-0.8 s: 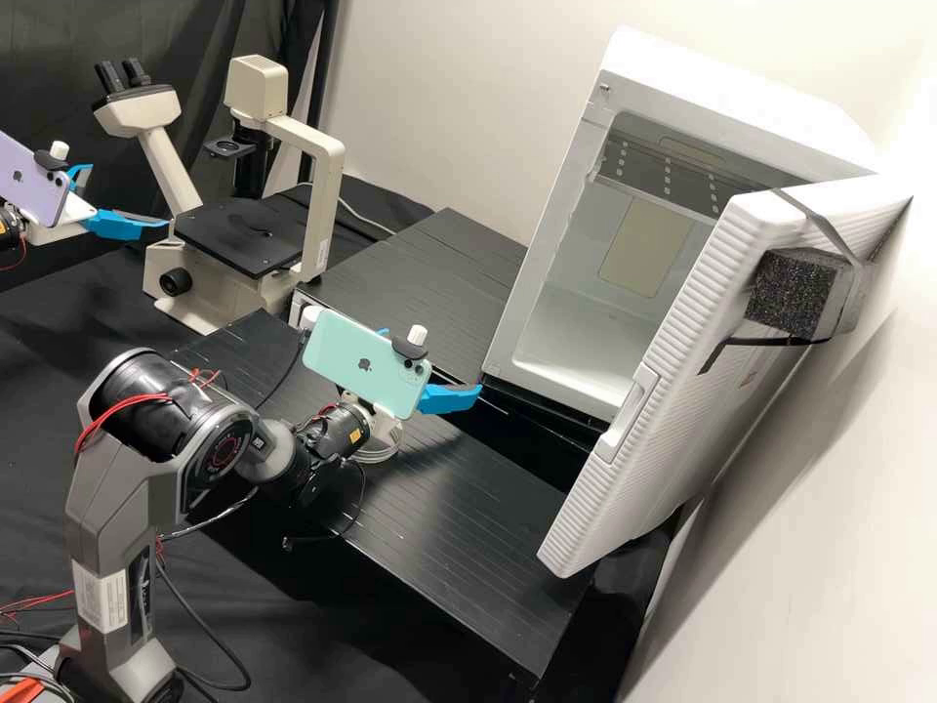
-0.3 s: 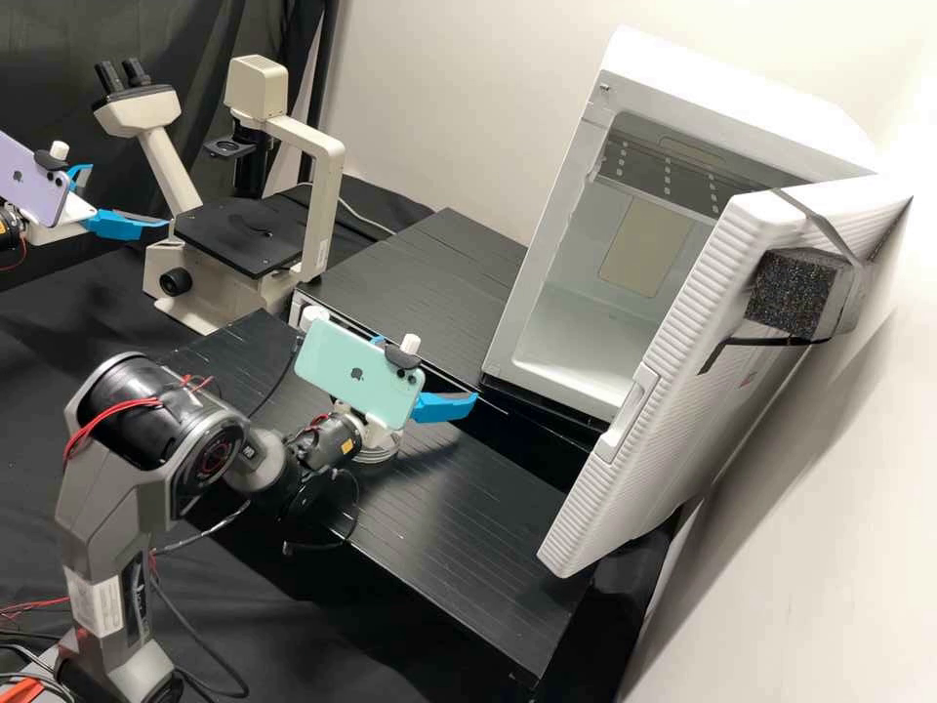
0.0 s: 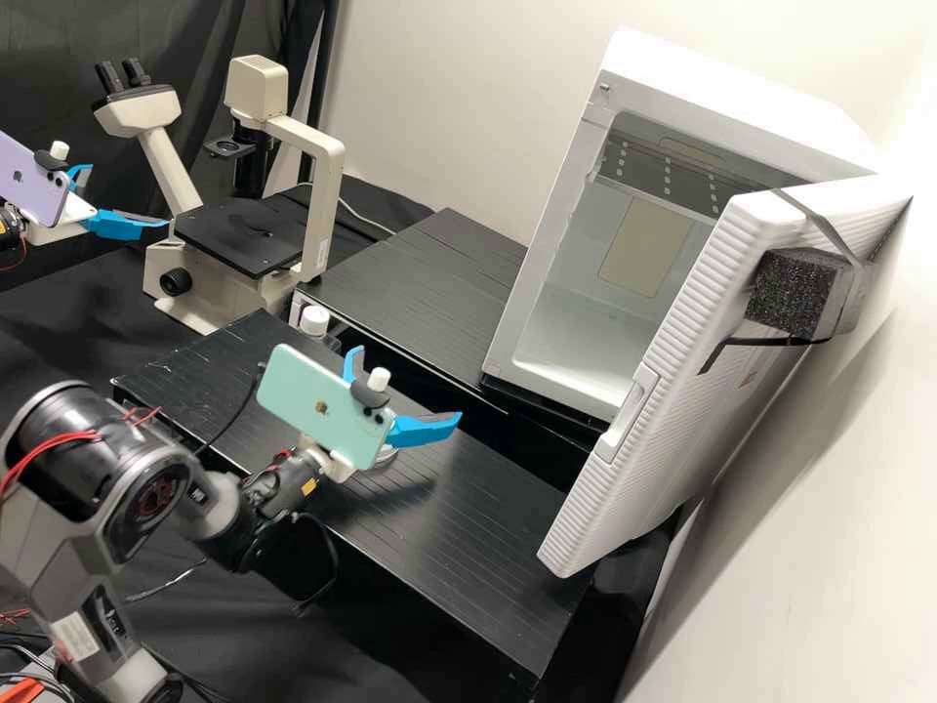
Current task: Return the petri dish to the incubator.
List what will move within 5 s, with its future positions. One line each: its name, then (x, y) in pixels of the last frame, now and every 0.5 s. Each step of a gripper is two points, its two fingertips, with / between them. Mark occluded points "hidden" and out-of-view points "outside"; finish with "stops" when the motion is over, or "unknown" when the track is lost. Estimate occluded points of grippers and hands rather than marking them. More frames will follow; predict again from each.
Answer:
clear petri dish: (365, 431) (365, 431) (365, 431) (365, 431) (364, 430) (362, 428) (372, 430) (433, 425) (546, 397) (602, 376) (613, 365)
robot's right gripper: (455, 419)/(364, 356) (423, 441)/(322, 383) (407, 477)/(303, 425) (390, 460)/(321, 427) (390, 457)/(320, 425) (392, 456)/(323, 423) (392, 453)/(322, 420) (465, 474)/(404, 424) (597, 437)/(538, 384) (642, 394)/(583, 349) (665, 393)/(608, 350)

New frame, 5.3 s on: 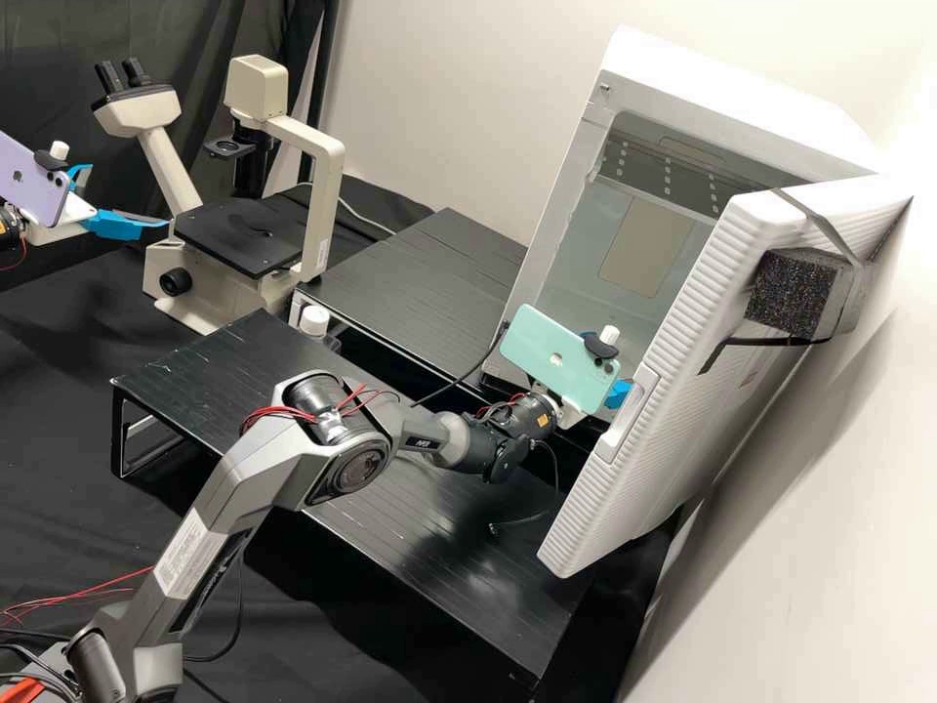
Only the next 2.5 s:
robot's right gripper: (652, 380)/(595, 339) (643, 379)/(588, 340) (656, 390)/(574, 331) (654, 388)/(571, 332) (636, 405)/(553, 337) (585, 419)/(495, 339)

